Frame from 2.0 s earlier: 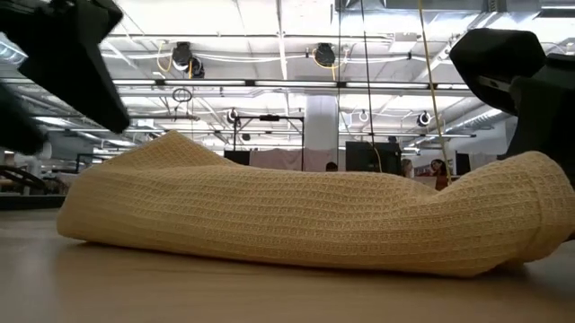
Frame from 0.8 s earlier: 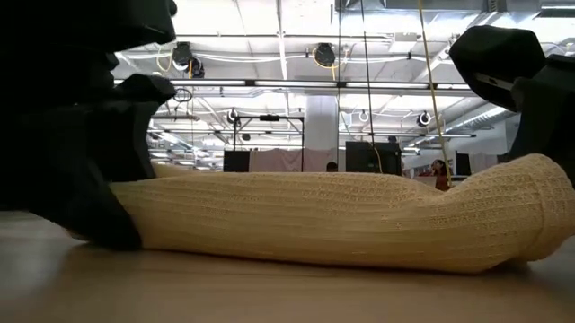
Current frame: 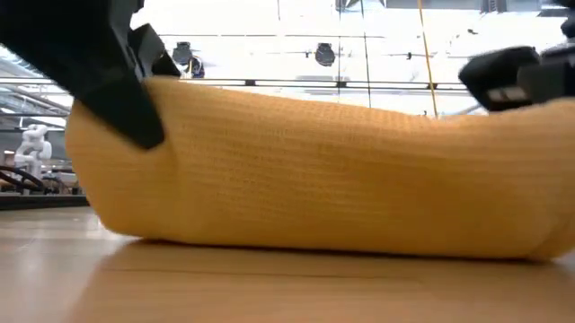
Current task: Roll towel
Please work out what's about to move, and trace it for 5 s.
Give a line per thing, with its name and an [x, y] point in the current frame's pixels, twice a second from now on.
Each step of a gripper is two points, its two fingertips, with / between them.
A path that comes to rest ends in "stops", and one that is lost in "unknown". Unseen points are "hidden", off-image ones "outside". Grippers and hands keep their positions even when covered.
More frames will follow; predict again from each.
yellow waffle-weave towel: [328, 175] [355, 157] [382, 168] [387, 167] [392, 167] [394, 167] [394, 167] [394, 168] [391, 166] [377, 182] [361, 204]
robot's left gripper: [164, 141]/[161, 140] [189, 121]/[188, 117] [217, 132]/[217, 128] [231, 123]/[231, 119] [234, 125]/[234, 122] [233, 126]/[234, 122] [234, 125]/[235, 122] [231, 137]/[232, 135] [247, 95]/[248, 91] [287, 35]/[288, 27] [216, 192]/[216, 189]
robot's right gripper: [522, 197]/[516, 195] [552, 128]/[542, 130] outside outside outside/[552, 124] outside outside/[569, 97] outside/[516, 135] [544, 116]/[538, 117] outside outside

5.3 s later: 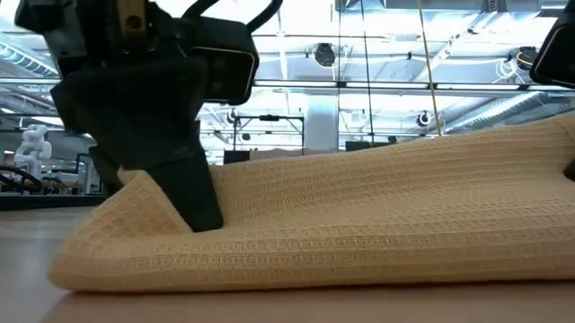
yellow waffle-weave towel: [350, 217] [335, 221] [323, 183] [311, 149] [304, 144] [301, 144] [322, 160] [343, 177] [359, 190] stops
robot's left gripper: [178, 250]/[178, 247] [173, 250]/[172, 246] [191, 147]/[191, 140] [189, 116]/[187, 111] [159, 102]/[156, 95] [155, 20]/[151, 9] [145, 150]/[143, 143] [182, 154]/[181, 148] [203, 154]/[203, 149] [203, 151]/[203, 146] [203, 147]/[202, 141]
robot's right gripper: outside outside/[571, 211] outside [573, 93]/[569, 96] [564, 121]/[560, 124] outside outside outside outside outside outside/[525, 97]

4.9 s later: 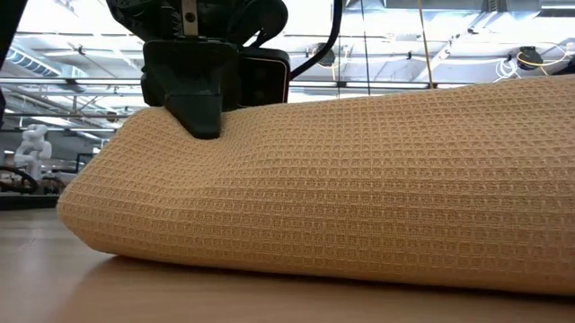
yellow waffle-weave towel: [359, 188] [350, 193] [348, 196] [346, 199] [347, 201] [349, 204] [350, 206] [350, 206] [350, 218] [350, 232] [347, 228]
robot's left gripper: [203, 147]/[203, 142] [205, 146]/[205, 139] [236, 138]/[230, 78] [331, 32]/outside [313, 89]/[298, 67] [265, 156]/[264, 155] [270, 158]/[270, 157] [284, 69]/[283, 68] [341, 95]/[341, 94] [350, 196]/[350, 196] [342, 177]/[342, 177]
robot's right gripper: outside/[529, 92] [548, 121]/[540, 127] [548, 159]/[547, 160] [544, 183]/[544, 183] [530, 190]/[530, 190] [529, 187]/[526, 189] [522, 50]/[497, 86] [453, 72]/[447, 82] [395, 119]/[395, 119] [411, 201]/[411, 201] [410, 130]/[410, 130]

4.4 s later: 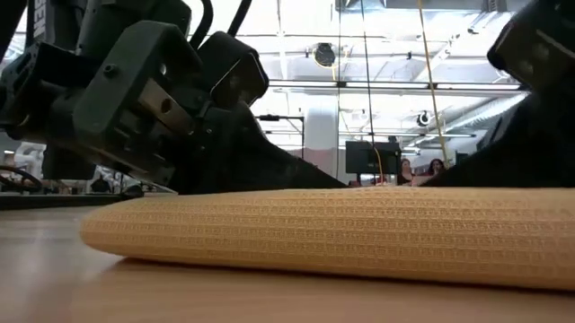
yellow waffle-weave towel: [350, 232] [348, 229] [342, 225] [324, 221] [306, 216] [295, 214] [295, 214] [295, 214] [309, 214] [329, 214] [329, 214]
robot's left gripper: [348, 205]/[348, 205] [360, 103]/[360, 102] [314, 245]/[314, 245] [273, 239]/[274, 239] [265, 152]/[264, 152] [181, 160]/[181, 159] [167, 154]/[167, 153] [114, 212]/[114, 212] [168, 226]/[167, 226] [172, 193]/[172, 193] [209, 33]/[208, 33]
robot's right gripper: [411, 195]/[411, 196] [406, 94]/[406, 94] [377, 225]/[377, 225] [363, 213]/[363, 213] [400, 134]/[400, 134] [447, 179]/[447, 179] [482, 176]/[482, 176] [514, 195]/[514, 195] [490, 192]/[490, 192] [497, 185]/[496, 185] [443, 61]/[443, 61]

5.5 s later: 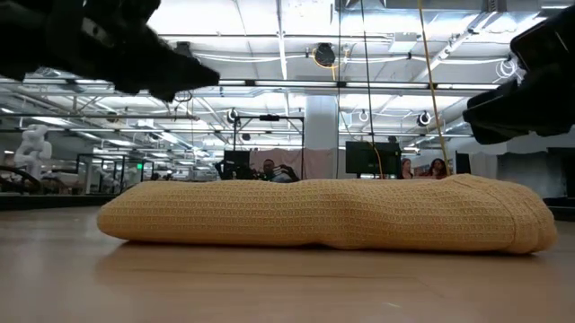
robot's left gripper: [220, 74]/[220, 74] [197, 96]/[197, 95] [178, 122]/[178, 121] [170, 109]/[170, 109] [157, 97]/[156, 97] [142, 96]/[141, 95] [130, 90]/[129, 90] [133, 76]/[133, 76] stops
robot's right gripper: [464, 114]/[464, 114] [463, 112]/[463, 112] [461, 99]/[461, 99] [464, 77]/[464, 77] [491, 53]/[491, 53] [471, 72]/[471, 72] [479, 77]/[479, 77] [486, 60]/[486, 60] [484, 61]/[484, 61] [471, 69]/[471, 69] [465, 75]/[465, 75]

